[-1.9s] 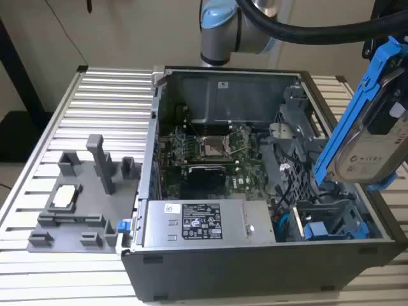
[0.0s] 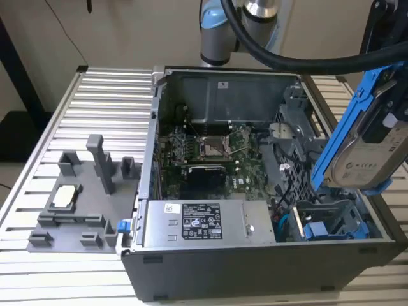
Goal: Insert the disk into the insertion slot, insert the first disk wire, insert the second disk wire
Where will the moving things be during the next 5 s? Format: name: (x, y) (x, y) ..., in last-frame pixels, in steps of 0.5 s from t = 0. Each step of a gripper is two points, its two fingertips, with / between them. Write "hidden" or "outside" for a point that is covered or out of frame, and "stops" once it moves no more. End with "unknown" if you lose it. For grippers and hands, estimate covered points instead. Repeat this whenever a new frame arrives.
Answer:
hard disk in blue caddy: (374, 133) (371, 138) (369, 143) (366, 148) (364, 153) (362, 156) (360, 160) (358, 164) (356, 168) (354, 171) (352, 175)
gripper: (349, 130)/(356, 142) (346, 135)/(353, 147) (344, 138)/(351, 150) (342, 143)/(349, 155) (340, 147)/(346, 159) (337, 150)/(343, 162) (335, 151)/(341, 163) (333, 154)/(338, 166) (331, 157)/(337, 169) (332, 160)/(337, 172) (331, 163)/(337, 175)

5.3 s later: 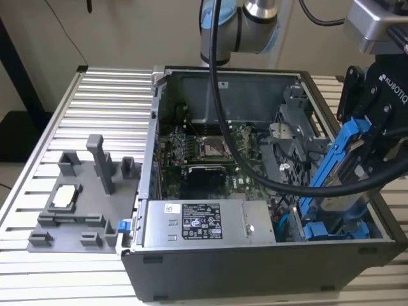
hard disk in blue caddy: (351, 178) (349, 181) (348, 184) (346, 188) (343, 192) (341, 196) (339, 199) (338, 201) (338, 203) (335, 208) (329, 217)
gripper: (330, 165)/(335, 177) (328, 168)/(333, 180) (327, 171)/(332, 183) (324, 175)/(329, 186) (321, 179)/(326, 190) (319, 182)/(324, 194) (316, 186)/(321, 198) (315, 188)/(320, 199) (315, 186)/(321, 201) (314, 184)/(321, 202) (314, 183)/(320, 201)

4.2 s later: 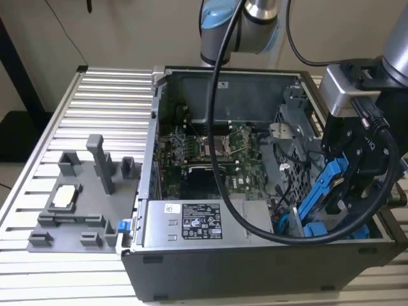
hard disk in blue caddy: (338, 203) (332, 212) (327, 220) (321, 228) stops
gripper: (314, 184)/(321, 203) (314, 182)/(321, 201) (314, 185)/(319, 199) (315, 183)/(320, 197) (319, 177)/(325, 191) (320, 174)/(325, 189) (321, 171)/(327, 186) (323, 166)/(328, 181) (330, 164)/(336, 178) (333, 162)/(339, 177) (334, 160)/(340, 175)

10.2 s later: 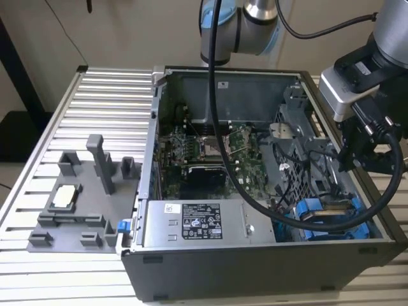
black disk wire: (319, 160) (319, 160) (320, 160) (321, 161) (322, 161) (323, 162) (323, 163) (324, 163) (325, 164) stops
gripper: (340, 164)/(343, 169) (340, 164)/(343, 169) (339, 165)/(342, 170) (342, 167)/(345, 171) (344, 169)/(347, 173) (345, 170)/(348, 175) (345, 172)/(348, 176) (346, 174)/(348, 179) (344, 176)/(347, 181) (345, 180)/(347, 185) (345, 183)/(347, 188)

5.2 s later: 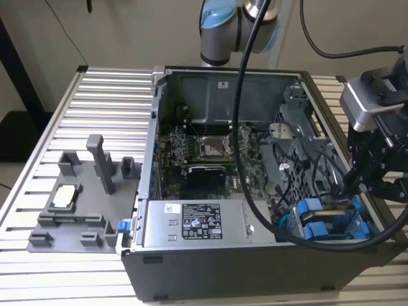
gripper: (345, 184)/(347, 189) (344, 186)/(346, 190) (342, 187)/(344, 191) (341, 188)/(343, 193) (339, 190)/(341, 194) (338, 189)/(340, 194) (338, 188)/(340, 193) (339, 189)/(340, 194) (338, 191)/(340, 195) stops

